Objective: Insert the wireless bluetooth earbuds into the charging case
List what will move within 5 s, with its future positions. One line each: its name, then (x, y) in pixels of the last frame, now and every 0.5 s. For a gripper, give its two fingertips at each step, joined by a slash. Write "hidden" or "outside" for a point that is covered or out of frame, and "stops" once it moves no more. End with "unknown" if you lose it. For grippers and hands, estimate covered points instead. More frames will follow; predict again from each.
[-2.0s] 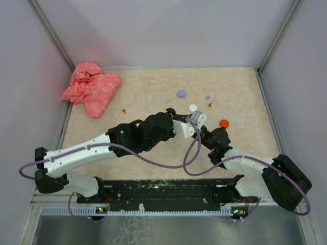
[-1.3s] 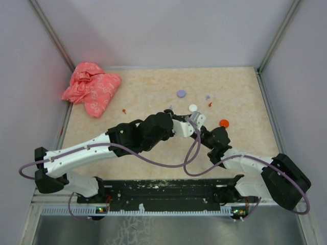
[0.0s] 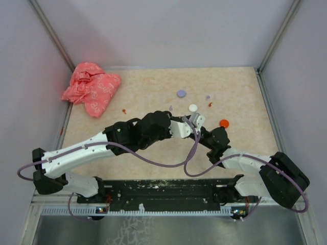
black round charging case: (167, 115) hidden hidden (165, 121) (164, 121) (164, 120) (163, 122) (163, 124) (161, 123) (162, 126) (164, 133)
robot's left gripper: (164, 120)/(165, 122) (164, 118)/(165, 120) (162, 120)/(163, 121) (160, 121)/(161, 123) (157, 117)/(159, 122) (154, 110)/(160, 120) (145, 100)/(155, 115) (155, 107)/(159, 122) (161, 115)/(160, 128) (161, 118)/(158, 131) (155, 110)/(160, 123)
robot's right gripper: (165, 120)/(167, 116) (165, 120)/(167, 116) (163, 123)/(165, 119) (162, 125)/(163, 120) (162, 124)/(163, 120) (162, 123)/(164, 119) (163, 126)/(165, 122) (163, 129)/(164, 124) (161, 127)/(162, 123) stops

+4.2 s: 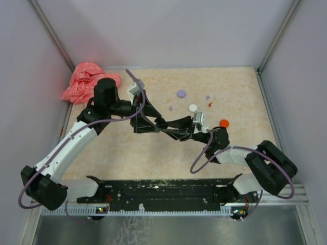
black round charging case: (160, 123) (163, 129) (166, 135) (168, 142) (168, 150) stops
robot's left gripper: (161, 117)/(160, 130) (161, 118)/(158, 132) (146, 105)/(157, 116) (126, 106)/(142, 112) (121, 104)/(138, 109) (120, 103)/(137, 108) (120, 103)/(137, 108) (120, 104)/(138, 109) (120, 104)/(138, 109) (121, 104)/(139, 110) (129, 107)/(145, 112)
robot's right gripper: (160, 127)/(161, 123) (161, 125)/(162, 120) (163, 129)/(165, 127) (166, 144)/(168, 143) (166, 151)/(170, 150) (167, 147)/(179, 144) (181, 119)/(196, 115) (187, 111)/(200, 108) (187, 110)/(197, 107) (187, 110)/(195, 108) (180, 115)/(187, 111)

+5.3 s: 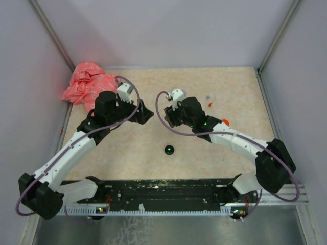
white round charging case: (168, 118) (162, 121) (160, 120) (160, 118) (159, 116) (158, 117) (163, 124) (163, 125) stops
robot's left gripper: (140, 108)/(153, 113) (149, 111)/(158, 113) (155, 114)/(160, 116) (157, 116)/(159, 116) (154, 112)/(156, 114) (156, 116)/(157, 118) (162, 123)/(162, 126) (161, 123)/(161, 127) (161, 124)/(161, 127) (160, 124)/(161, 128) (157, 114)/(160, 124)
robot's right gripper: (166, 117)/(173, 112) (157, 121)/(163, 114) (154, 122)/(160, 113) (154, 121)/(160, 112) (160, 120)/(169, 108) (161, 130)/(164, 119) (159, 131)/(159, 123) (159, 130)/(159, 125) (159, 131)/(159, 125) (159, 131)/(159, 127) (160, 132)/(160, 128)

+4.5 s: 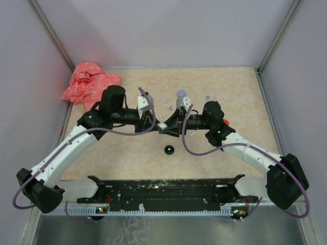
white round charging case: (162, 126) (163, 126) (163, 127) (164, 127) (164, 128) (170, 128) (191, 121) (208, 120) (211, 122) (212, 123) (208, 124)
white earbud: (193, 134) (193, 134) (193, 134) (193, 134) (193, 134) hidden (193, 134) (193, 134) hidden hidden (185, 137)
robot's left gripper: (160, 124)/(161, 128) (157, 114)/(160, 124) (156, 114)/(161, 130) (156, 113)/(162, 128) (153, 109)/(161, 122) (150, 105)/(161, 117) (164, 119)/(174, 126) (185, 124)/(192, 129) (191, 129)/(195, 132) (193, 131)/(195, 133) (184, 132)/(185, 132)
robot's right gripper: (159, 131)/(159, 127) (160, 132)/(160, 128) (160, 132)/(160, 128) (161, 132)/(161, 128) (162, 133)/(162, 130) (167, 133)/(168, 130) (188, 124)/(191, 122) (205, 123)/(209, 122) (207, 125)/(211, 124) (208, 125)/(212, 125) (203, 126)/(207, 125)

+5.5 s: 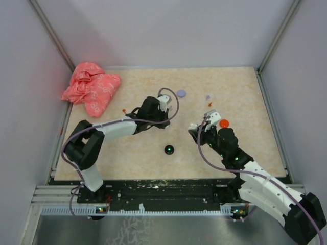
white round charging case: (193, 127) (185, 129) (180, 123) (178, 120) (175, 118) (174, 116) (175, 115) (177, 116) (182, 121) (188, 126) (190, 127)
white earbud: (167, 128) (168, 110) (172, 113) (172, 115) (172, 115) (172, 114) (172, 114) hidden hidden hidden hidden
robot's left gripper: (169, 123)/(170, 123) (166, 109)/(167, 109) (172, 112)/(172, 113) (171, 114)/(172, 115) (171, 113)/(172, 114) (171, 113)/(171, 114) (171, 114)/(172, 115) (167, 110)/(173, 118) (160, 106)/(169, 113) (155, 108)/(166, 111) (155, 115)/(164, 117)
robot's right gripper: (190, 130)/(193, 128) (182, 132)/(184, 130) (177, 126)/(179, 123) (172, 121)/(174, 118) (168, 122)/(169, 118) (169, 120)/(171, 116) (170, 118)/(172, 115) (171, 118)/(173, 115) (179, 125)/(182, 122) (185, 129)/(188, 126) (186, 129)/(189, 127)

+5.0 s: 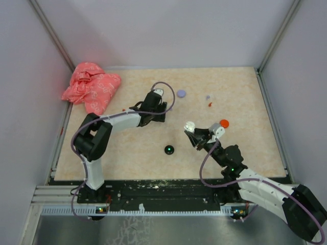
white round charging case: (190, 127) (189, 127) (189, 127) (189, 128) (188, 128) (187, 129) (186, 129) (184, 127) (179, 122) (177, 118) (176, 117)
robot's left gripper: (155, 115)/(164, 117) (153, 116)/(161, 117) (144, 116)/(152, 117) (149, 113)/(157, 114) (155, 115)/(160, 116) (155, 116)/(159, 117) (156, 116)/(158, 117) (160, 108)/(162, 109) (164, 108)/(166, 109) (173, 114)/(175, 116) (177, 116)/(178, 118)
robot's right gripper: (186, 130)/(189, 127) (186, 130)/(189, 127) (185, 130)/(188, 128) (185, 130)/(187, 128) (184, 131)/(187, 128) (184, 131)/(187, 129) (183, 132)/(186, 129) (181, 132)/(183, 129) (175, 125)/(178, 122) (172, 122)/(175, 118) (171, 121)/(174, 118)

